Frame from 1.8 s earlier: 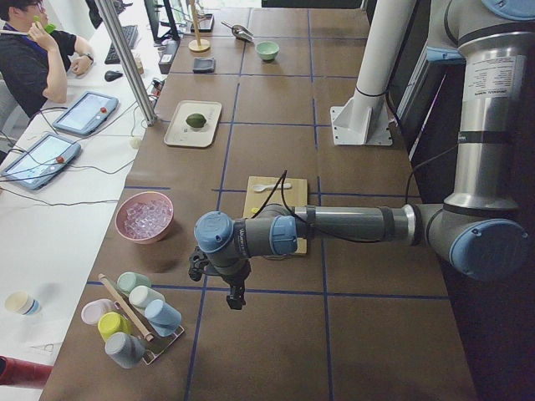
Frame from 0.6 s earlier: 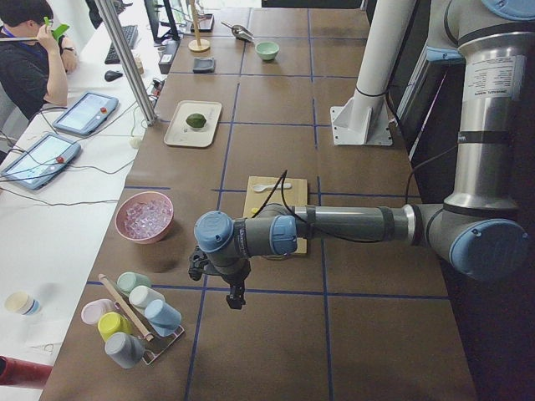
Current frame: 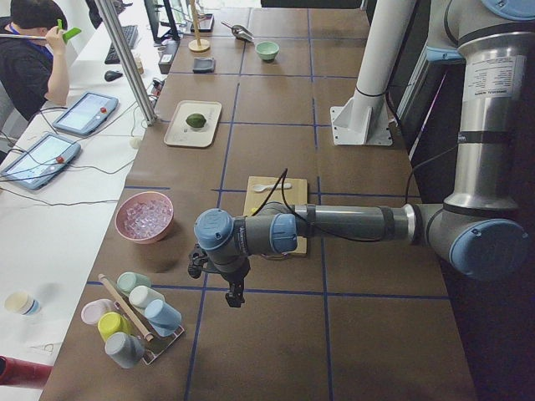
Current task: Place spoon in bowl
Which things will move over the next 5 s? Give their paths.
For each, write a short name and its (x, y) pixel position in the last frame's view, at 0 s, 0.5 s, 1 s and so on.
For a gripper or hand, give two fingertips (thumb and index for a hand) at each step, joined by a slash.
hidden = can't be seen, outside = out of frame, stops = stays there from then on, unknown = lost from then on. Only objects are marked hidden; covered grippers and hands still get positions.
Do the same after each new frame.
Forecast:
green bowl: (267, 51) (267, 51) (267, 51) (267, 51) (267, 51) (267, 51) (263, 47) (258, 40) (260, 64) (262, 85) (266, 97)
green-handled reacher stick: (42, 37) (44, 37) (38, 37) (30, 39) (23, 42) (17, 44) (21, 39) (32, 30) (39, 40) (43, 47) (43, 48)
hand on the left: (57, 28)/(65, 31) (60, 28)/(68, 32) (48, 28)/(56, 33) (36, 30)/(43, 35) (25, 34)/(32, 39) (15, 38)/(21, 42) (23, 33)/(29, 36) (40, 23)/(48, 25) (51, 33)/(59, 35) (58, 41)/(67, 44) (58, 43)/(66, 46)
hand on the right: outside outside outside outside outside (43, 63)/(48, 68) (48, 69)/(52, 75) (57, 77)/(59, 84) (86, 65)/(92, 67) (104, 55)/(113, 54) (92, 56)/(101, 57)
robot's right gripper: (265, 7)/(265, 1) (259, 18)/(260, 13) (261, 36)/(263, 30) (265, 46)/(267, 41) (267, 49)/(269, 43) (268, 50)/(270, 46) (269, 47)/(269, 47) (262, 40)/(262, 40) (259, 52)/(259, 51) (266, 88)/(266, 88) (271, 102)/(271, 102)

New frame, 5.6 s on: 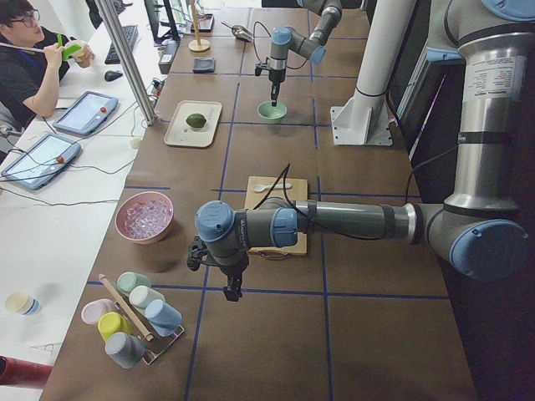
plastic drink cup: (81, 55) (76, 59) (71, 63) (70, 65) (71, 65) (71, 66) (72, 66) (72, 66) (81, 65) (91, 64) (96, 63)
hand on the right: (77, 57)/(86, 60) (71, 61)/(81, 62) (66, 64)/(75, 64) (65, 66)/(74, 65) (66, 67)/(75, 67) (66, 68)/(75, 68) (66, 68)/(76, 68) (66, 68)/(76, 68) (75, 66)/(85, 68) (85, 65)/(95, 68) (86, 65)/(95, 69)
robot's left gripper: (239, 296)/(246, 266) (240, 296)/(246, 267) (240, 296)/(246, 267) (235, 286)/(243, 258) (239, 231)/(244, 206) (253, 202)/(255, 182) (265, 191)/(265, 173) (269, 193)/(269, 176) (269, 195)/(269, 179) (270, 195)/(270, 182) (270, 192)/(270, 186)
robot's right gripper: (275, 107)/(276, 107) (278, 110)/(278, 110) (278, 112)/(279, 109) (274, 108)/(276, 100) (265, 93)/(267, 85) (255, 69)/(254, 60) (250, 48)/(248, 40) (251, 32)/(249, 25) (252, 26)/(250, 19) stops

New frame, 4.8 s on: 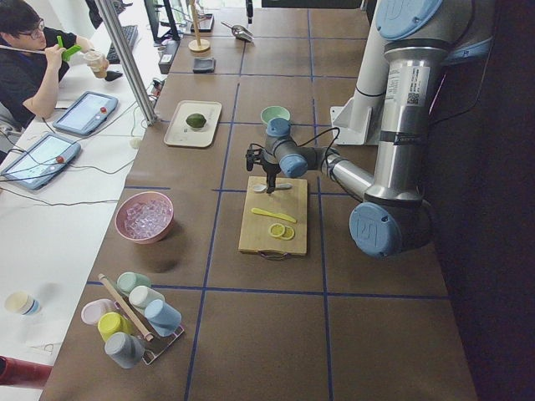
white spoon: (272, 187) (274, 170) (277, 153) (279, 130) (280, 107) (284, 106) (285, 110) (283, 118) stops
green-handled reacher stick: (42, 51) (44, 52) (45, 52) (49, 56) (54, 60) (57, 61) stops
hand on the left: (57, 46)/(64, 49) (60, 47)/(68, 50) (64, 48)/(71, 52) (72, 55)/(79, 60) (82, 64)/(87, 69) (85, 66)/(91, 71) (88, 68)/(94, 73) (90, 69)/(97, 75) stops
hand on the right: (90, 64)/(100, 68) (81, 66)/(89, 70) (72, 67)/(77, 71) (74, 64)/(79, 69) (80, 58)/(85, 65) (80, 58)/(87, 65) (80, 61)/(86, 67) stops
robot's left gripper: (270, 193)/(270, 185) (271, 189)/(270, 187) (278, 165)/(277, 162) (276, 120)/(275, 118) (279, 112)/(278, 109) (285, 110)/(285, 108) (286, 111)/(285, 108) (285, 115)/(283, 102) (275, 126)/(272, 110) (258, 148)/(259, 131) (243, 189)/(248, 169)
robot's right gripper: (252, 26)/(251, 19) (253, 26)/(251, 19) (254, 26)/(253, 19) (260, 20)/(258, 14) (263, 18)/(260, 12) (263, 18)/(260, 12) (263, 18)/(260, 12) (263, 18)/(260, 12) (263, 17)/(261, 11) (266, 10)/(263, 5) (263, 7)/(262, 2)

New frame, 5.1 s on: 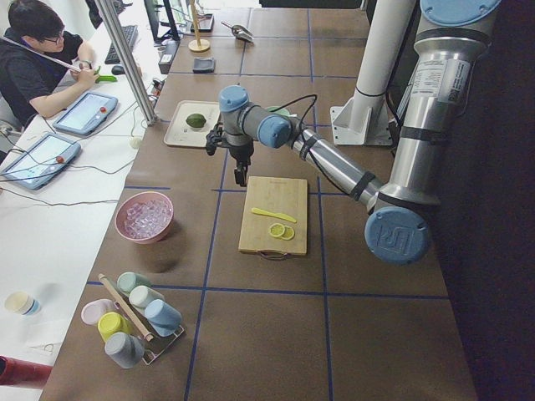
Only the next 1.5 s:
robot's left gripper: (241, 196)/(246, 175) (221, 257)/(230, 231) (223, 288)/(231, 259) (230, 297)/(237, 266)

